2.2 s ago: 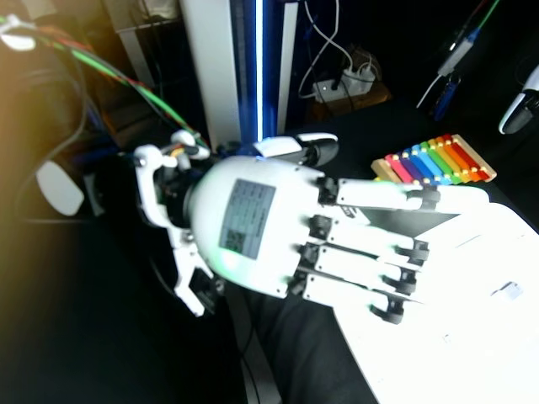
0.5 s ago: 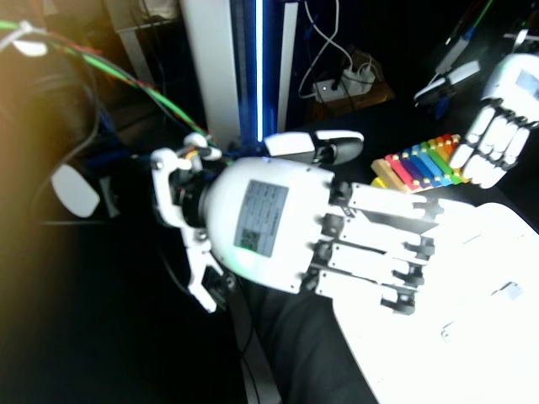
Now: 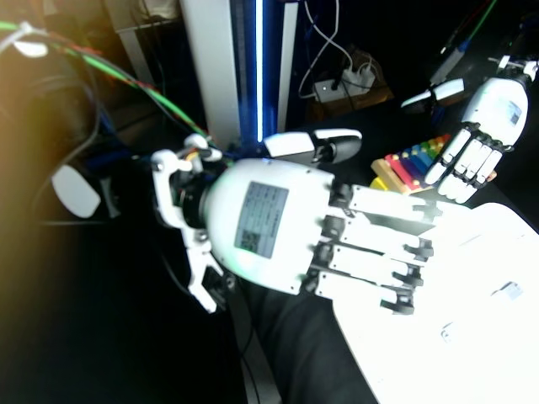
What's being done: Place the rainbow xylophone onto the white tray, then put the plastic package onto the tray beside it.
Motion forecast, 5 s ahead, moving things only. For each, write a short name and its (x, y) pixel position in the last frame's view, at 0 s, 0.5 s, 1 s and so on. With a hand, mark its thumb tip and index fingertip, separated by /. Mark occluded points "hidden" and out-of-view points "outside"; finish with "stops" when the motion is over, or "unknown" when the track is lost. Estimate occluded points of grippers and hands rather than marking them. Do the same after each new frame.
rainbow xylophone: (434, 165) (434, 165) (434, 165) (433, 164) (433, 163) (445, 160) (460, 155) (504, 154) (534, 187) (537, 232) (534, 257)
left robot hand: (360, 141)/(474, 218) (358, 142)/(473, 215) (357, 143)/(470, 210) (358, 141)/(468, 205) (359, 141)/(471, 200) (358, 140)/(469, 199) (357, 140)/(466, 199) (357, 140)/(468, 197) (358, 144)/(470, 196) (359, 146)/(471, 188) (362, 141)/(479, 174)
right robot hand: (403, 107)/(427, 183) (401, 114)/(426, 197) (398, 119)/(423, 202) (398, 130)/(423, 198) (402, 140)/(423, 198) (414, 139)/(436, 193) (428, 135)/(453, 187) (465, 139)/(497, 187) (496, 173)/(532, 220) (493, 215)/(537, 263) (481, 238)/(537, 288)

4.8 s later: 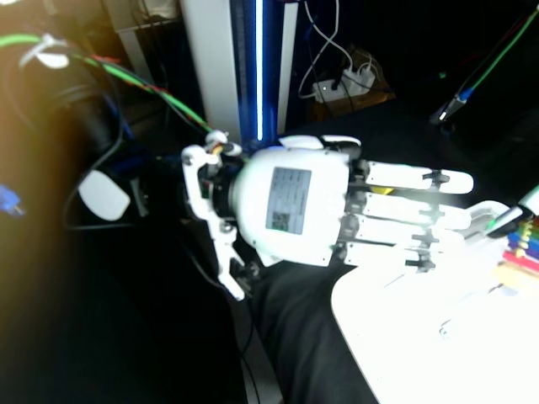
rainbow xylophone: (536, 251) (533, 262) (527, 270) (520, 274) (514, 278) (509, 282) (505, 287) stops
left robot hand: (360, 146)/(472, 183) (364, 136)/(486, 166) (367, 129)/(496, 153) (368, 127)/(500, 148) (368, 125)/(504, 142) (366, 119)/(508, 133) (364, 114)/(513, 124) (355, 114)/(494, 124) (317, 108)/(443, 144) (296, 113)/(411, 153) (282, 133)/(392, 182)
right robot hand: (486, 233)/(537, 282) (476, 243)/(537, 293) (469, 246)/(537, 301) (463, 248)/(537, 305) (461, 248)/(537, 306) (463, 247)/(537, 302) (465, 246)/(537, 299) (499, 192)/(537, 242) (504, 159)/(537, 202) (516, 137)/(537, 183) (512, 131)/(537, 178)

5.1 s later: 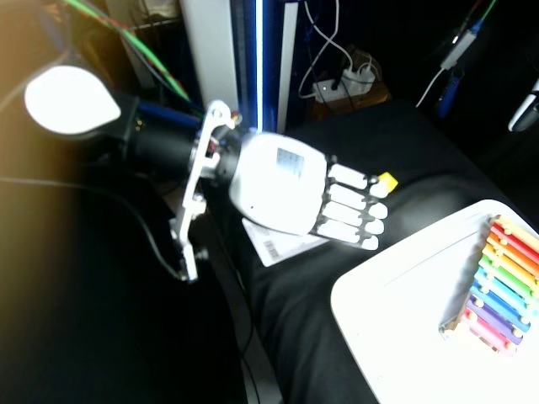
white plastic package: (306, 225) (306, 225) (306, 225) (306, 225) (306, 225) (305, 223) (300, 210) (281, 200) (292, 204) (304, 207) (325, 218)
left robot hand: (278, 139)/(387, 191) (276, 145)/(366, 203) (275, 158)/(351, 213) (269, 168)/(345, 231) (264, 182)/(344, 236) (266, 199)/(343, 238) (272, 212)/(312, 249) (272, 214)/(312, 245) (280, 219)/(323, 254) (289, 224)/(335, 264) (307, 236)/(356, 277)
right robot hand: (510, 130)/(537, 177) (506, 130)/(537, 177) (499, 128)/(537, 177) (490, 125)/(537, 177) (489, 128)/(537, 178) (487, 130)/(537, 180) (484, 130)/(537, 181) (484, 132)/(537, 182) (482, 134)/(537, 183) (480, 136)/(537, 185) (477, 138)/(537, 187)

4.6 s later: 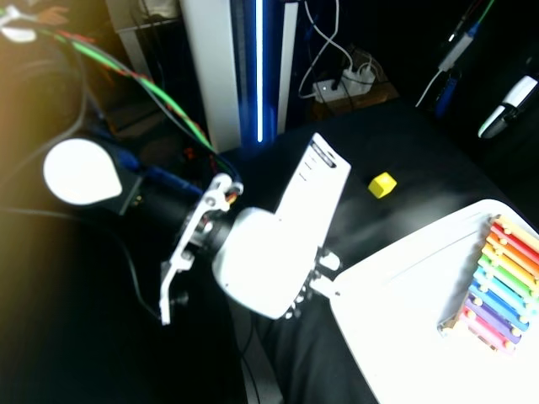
white plastic package: (306, 208) (330, 221) (355, 233) (387, 246) (417, 260) (442, 280) (466, 300) (443, 303) (406, 317) stops
left robot hand: (291, 226)/(338, 266) (312, 238)/(361, 280) (334, 252)/(384, 295) (362, 268)/(411, 321) (389, 283)/(436, 344) (407, 287)/(451, 362) (425, 290)/(466, 379) (423, 268)/(521, 380) (432, 236)/(537, 349) (412, 197)/(535, 292) (367, 159)/(499, 230)
right robot hand: (480, 136)/(537, 185) (476, 138)/(537, 188) (472, 140)/(537, 189) (469, 140)/(537, 189) (466, 140)/(537, 189) (464, 141)/(537, 189) (461, 141)/(537, 189) (460, 142)/(537, 189) (459, 142)/(537, 189) (460, 136)/(537, 181) (466, 114)/(537, 152)

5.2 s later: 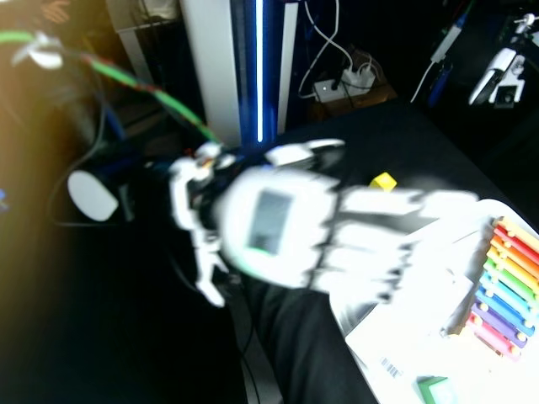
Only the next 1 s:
left robot hand: (344, 146)/(477, 203) (318, 128)/(418, 159) (290, 95)/(376, 73)
right robot hand: (470, 104)/(537, 139) (477, 82)/(537, 109) (509, 54)/(537, 67)

